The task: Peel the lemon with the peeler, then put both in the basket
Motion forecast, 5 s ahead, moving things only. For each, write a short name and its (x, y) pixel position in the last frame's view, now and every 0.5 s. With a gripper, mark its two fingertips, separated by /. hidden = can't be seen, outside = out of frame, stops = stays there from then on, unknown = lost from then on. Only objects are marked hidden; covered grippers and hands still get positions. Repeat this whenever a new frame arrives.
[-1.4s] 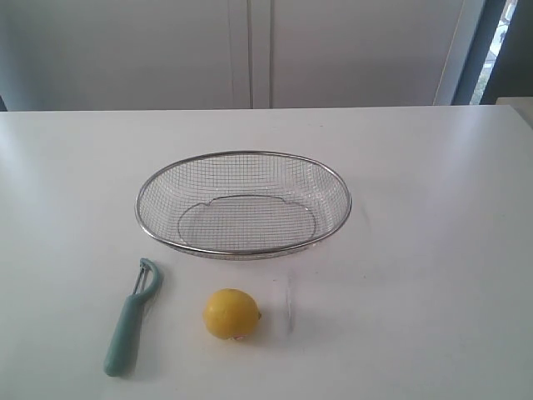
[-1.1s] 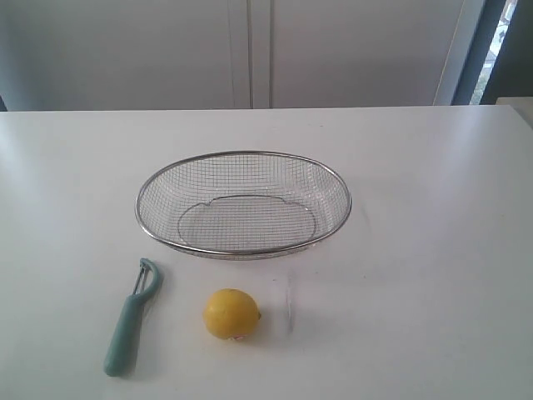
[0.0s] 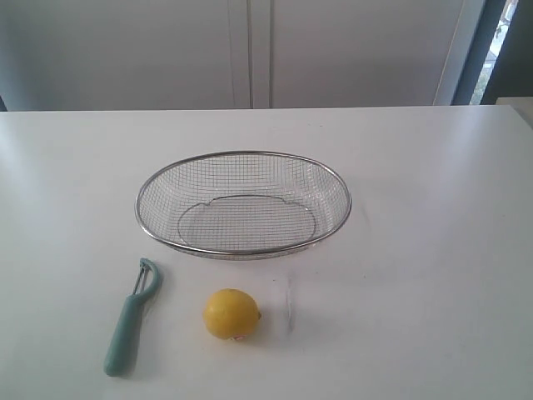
robot's right gripper: outside outside outside outside (475, 274)/(475, 274) (400, 264)/(400, 264) (305, 270)/(305, 270) (216, 293)/(216, 292) (142, 304)/(142, 303) (128, 322)/(133, 320) (97, 314)/(136, 308)

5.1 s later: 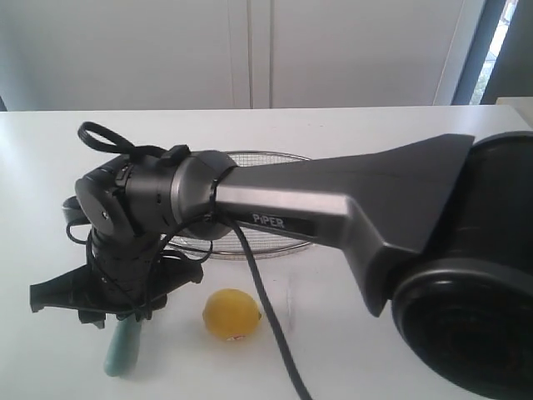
teal peeler: (132, 317) (132, 317) (131, 309) (127, 298) (119, 274) (149, 248) (220, 221) (296, 215) (356, 229) (377, 225) (397, 221)
robot's right gripper: (101, 323)/(139, 316) (115, 337)/(141, 332) (116, 333)/(140, 328) (113, 318)/(140, 313) (107, 297)/(134, 287) (139, 272)/(165, 259) (219, 243)/(242, 232) (291, 235)/(313, 227) (348, 248)/(371, 243) (383, 240)/(407, 238) (391, 237)/(414, 234)

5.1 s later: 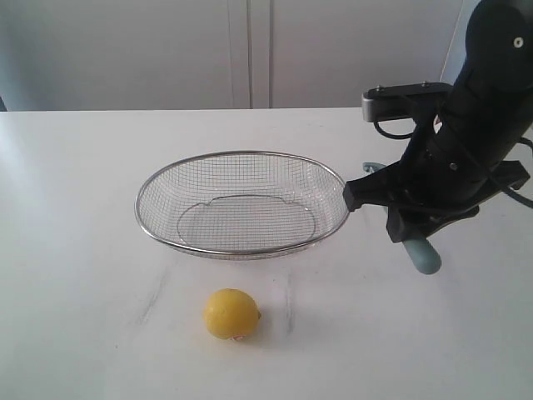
teal peeler: (401, 220) (400, 219) (399, 218) (397, 217) (397, 217) (397, 217) (397, 216) (396, 212) (393, 212) (383, 208) (381, 207)
robot's left gripper: outside outside outside outside outside outside outside outside (10, 245)/(13, 246) (112, 245)/(114, 247) (190, 253)/(191, 256)
robot's right gripper: (391, 237)/(415, 234) (387, 234)/(412, 231) (386, 233)/(410, 231) (387, 233)/(411, 231) (387, 234)/(411, 232) (387, 234)/(411, 231) (387, 233)/(411, 231) (385, 230)/(409, 228) (381, 228)/(405, 226) (366, 223)/(390, 223) (365, 224)/(389, 224)

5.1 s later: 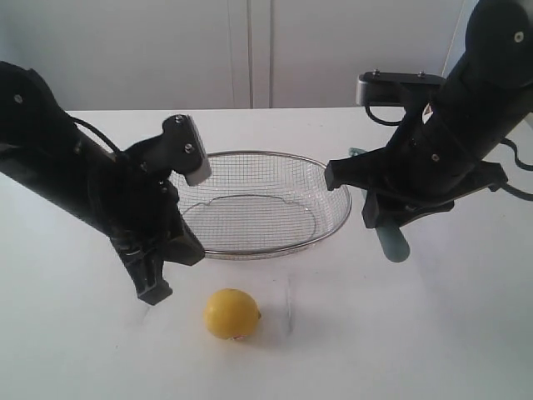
teal peeler: (381, 207) (383, 208) (403, 218) (403, 217) (402, 216) (400, 214) (397, 212) (393, 209) (369, 212) (341, 217) (306, 219)
yellow lemon: (232, 314) (232, 314) (232, 314) (232, 313) (232, 313) (231, 296) (229, 269) (228, 242) (208, 195) (184, 142) (162, 97)
robot's left gripper: (199, 258)/(200, 261) (223, 257)/(227, 275) (218, 280)/(227, 336) (230, 285)/(238, 351) (229, 295)/(238, 356) (230, 294)/(239, 347) (227, 251)/(243, 307) (221, 216)/(242, 273) (188, 186)/(218, 221) (167, 127)/(190, 153) (157, 94)/(179, 121)
robot's right gripper: (365, 223)/(389, 223) (368, 224)/(392, 224) (391, 235)/(416, 232) (391, 235)/(416, 233) (392, 234)/(416, 232) (385, 227)/(409, 226) (383, 224)/(407, 222) (382, 225)/(405, 222) (382, 229)/(406, 226) (387, 248)/(411, 244) (288, 233)/(309, 235)

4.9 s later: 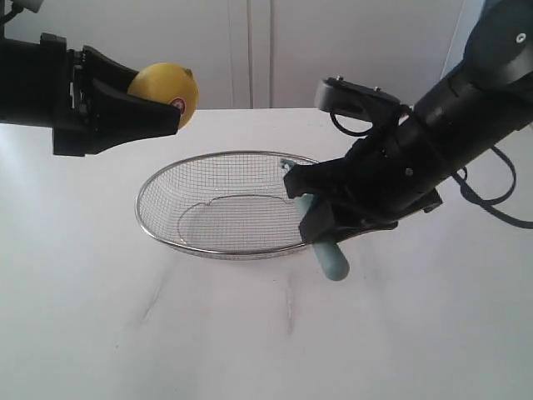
teal peeler: (316, 221) (243, 203) (205, 184) (205, 147) (204, 161) (190, 182) (189, 169) (195, 159) (202, 154) (203, 168) (203, 178)
yellow lemon: (162, 97) (160, 99) (157, 112) (152, 125) (152, 123) (153, 122) (153, 116) (153, 109) stops
robot's left gripper: (161, 96)/(181, 124) (155, 93)/(178, 119) (153, 108)/(173, 139) (145, 122)/(166, 153) (146, 119)/(167, 149) (146, 117)/(168, 147) (147, 114)/(169, 143) (148, 107)/(172, 134) stops
robot's right gripper: (302, 237)/(323, 239) (197, 223)/(218, 229) (186, 198)/(206, 208) (183, 162)/(203, 175) (185, 168)/(205, 180) (164, 202)/(185, 213) (168, 180)/(190, 192) (176, 170)/(197, 182) (185, 163)/(206, 174) (190, 145)/(212, 157) (182, 193)/(204, 203)

